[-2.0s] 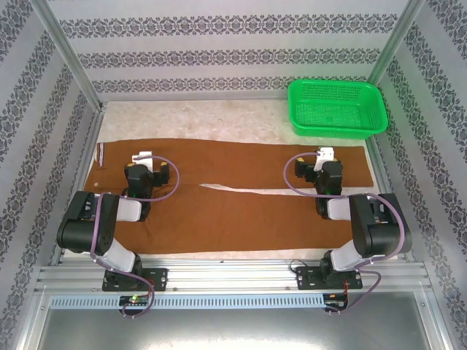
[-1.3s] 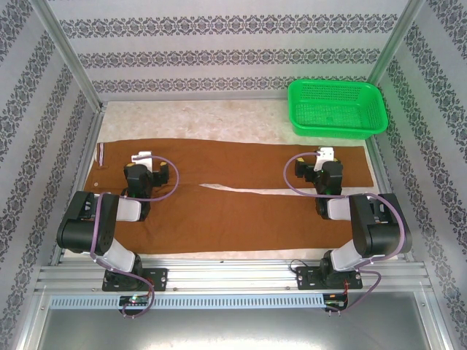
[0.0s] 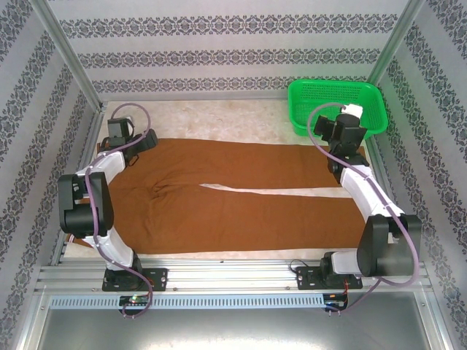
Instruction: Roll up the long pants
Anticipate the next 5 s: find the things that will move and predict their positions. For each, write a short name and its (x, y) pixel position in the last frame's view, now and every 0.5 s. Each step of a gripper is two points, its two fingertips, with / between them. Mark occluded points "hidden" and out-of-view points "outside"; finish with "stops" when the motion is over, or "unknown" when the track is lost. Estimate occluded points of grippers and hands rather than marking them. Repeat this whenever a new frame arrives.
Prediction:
robot's left gripper: (128, 143)/(150, 136) (98, 138)/(119, 126) (95, 151)/(115, 139) (105, 147)/(105, 147) (105, 151)/(106, 150) stops
robot's right gripper: (326, 119)/(352, 127) (323, 138)/(348, 148) (322, 142)/(346, 151) (325, 139)/(349, 149) (355, 155)/(372, 171) (354, 148)/(370, 163) (359, 154)/(359, 154) (360, 169)/(360, 169) (355, 150)/(359, 153) (349, 164)/(349, 164) (341, 181)/(342, 181)

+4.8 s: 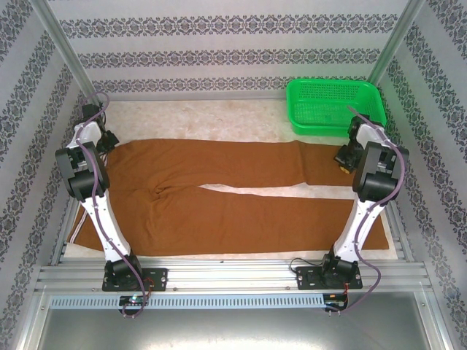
brown long pants: (222, 198) (222, 199) (222, 200) (222, 200) (222, 200) (225, 190) (226, 185) (227, 181) (224, 189) (220, 201) (217, 213)
robot's left gripper: (107, 151)/(109, 150) (109, 150)/(110, 149) (109, 150)/(110, 149) (109, 150)/(110, 149) (111, 149)/(112, 148) (109, 131)/(111, 130) (96, 119)/(98, 118) (96, 124)/(97, 123) (90, 142)/(91, 140) (84, 162)/(85, 160) (67, 183)/(68, 181)
robot's right gripper: (345, 171)/(346, 172) (348, 172)/(365, 181) (358, 163)/(373, 174) (353, 165)/(363, 173) (358, 167)/(358, 167) (376, 135)/(376, 136) (367, 134)/(368, 134) (380, 146)/(380, 147) (387, 181)/(387, 181) (390, 198)/(390, 199) (383, 220)/(383, 221)

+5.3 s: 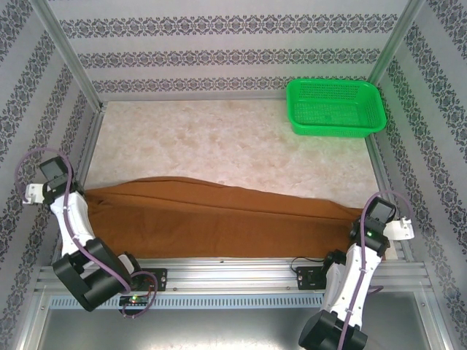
brown long pants: (215, 221) (212, 226) (212, 226) (212, 226) (212, 225) (210, 213) (208, 199) (206, 184) stops
robot's left gripper: (60, 201)/(61, 199) (49, 222)/(47, 205) (65, 156)/(65, 156) (177, 192)/(177, 192) (187, 216)/(187, 216) (198, 196)/(198, 196) (184, 171)/(185, 171) (184, 171)/(192, 170) (192, 184)/(198, 183) (188, 183)/(195, 182) (105, 179)/(118, 166)
robot's right gripper: (380, 230)/(380, 230) (384, 219)/(386, 243) (359, 179)/(360, 180) (286, 193)/(286, 194) (267, 217)/(268, 217) (273, 194)/(273, 194) (282, 171)/(282, 171) (350, 166)/(365, 183) (350, 180)/(358, 198) (357, 186)/(357, 187) (360, 178)/(360, 179)

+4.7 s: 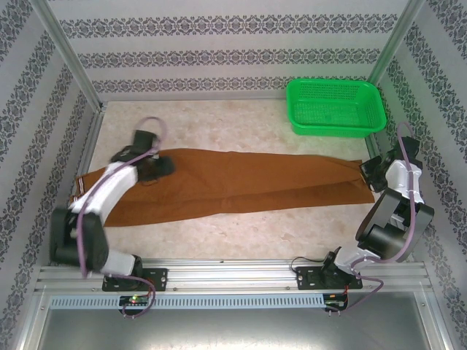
robot's left gripper: (158, 172)/(171, 168) (96, 196)/(109, 181) (100, 215)/(112, 199) (91, 210)/(102, 193) (90, 205)/(100, 188) (94, 189)/(94, 189) (87, 158)/(87, 158) (80, 155)/(80, 155) (80, 214)/(85, 202) (79, 179)/(83, 171) (124, 203)/(124, 203)
robot's right gripper: (364, 176)/(364, 177) (359, 178)/(359, 178) (356, 177)/(356, 178) (355, 176)/(355, 177) (354, 175)/(354, 176) (359, 167)/(359, 168) (368, 146)/(368, 147) (369, 154)/(369, 154) (365, 186)/(368, 193) (353, 162)/(361, 173) (318, 182)/(318, 182)

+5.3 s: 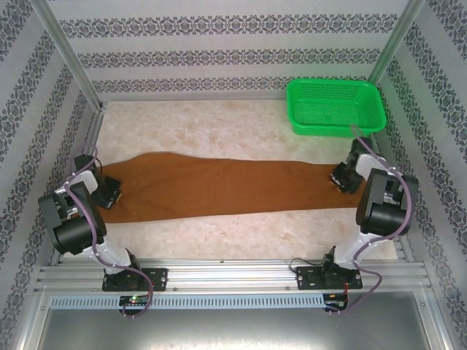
robot's left gripper: (118, 197)/(118, 197) (110, 193)/(110, 193) (110, 191)/(110, 190) (111, 188)/(111, 188) (111, 188)/(111, 188) (111, 188)/(111, 188) (111, 188)/(111, 188) (112, 186)/(112, 186) stops
robot's right gripper: (334, 184)/(338, 187) (361, 182)/(371, 198) (357, 184)/(358, 185) (361, 191)/(362, 192) (366, 189)/(380, 205) (356, 187)/(364, 199) (344, 171)/(354, 183) (348, 178)/(358, 188) (353, 182)/(353, 183) (362, 163)/(377, 179) (345, 194)/(361, 214)

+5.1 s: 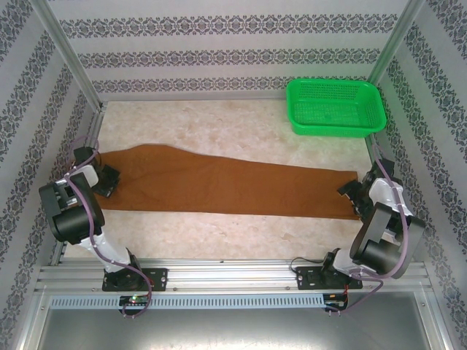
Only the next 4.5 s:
brown long pants: (207, 184) (209, 181) (209, 181) (210, 182) (210, 182) (207, 183) (190, 181) (183, 182) (185, 182) (192, 179)
robot's left gripper: (117, 183)/(117, 183) (119, 180)/(119, 180) (119, 181)/(119, 181) (120, 182)/(120, 182) (125, 179)/(125, 179) (133, 175)/(134, 175) (133, 168)/(133, 168) (135, 174)/(135, 174) (153, 172)/(159, 167) (172, 170)/(181, 164)
robot's right gripper: (343, 196)/(359, 216) (347, 200)/(352, 205) (344, 193)/(360, 211) (343, 196)/(351, 205) (366, 198)/(367, 199) (320, 171)/(321, 172) (208, 165)/(210, 165) (185, 175)/(187, 175) (190, 179)/(212, 180) (230, 171)/(250, 177)

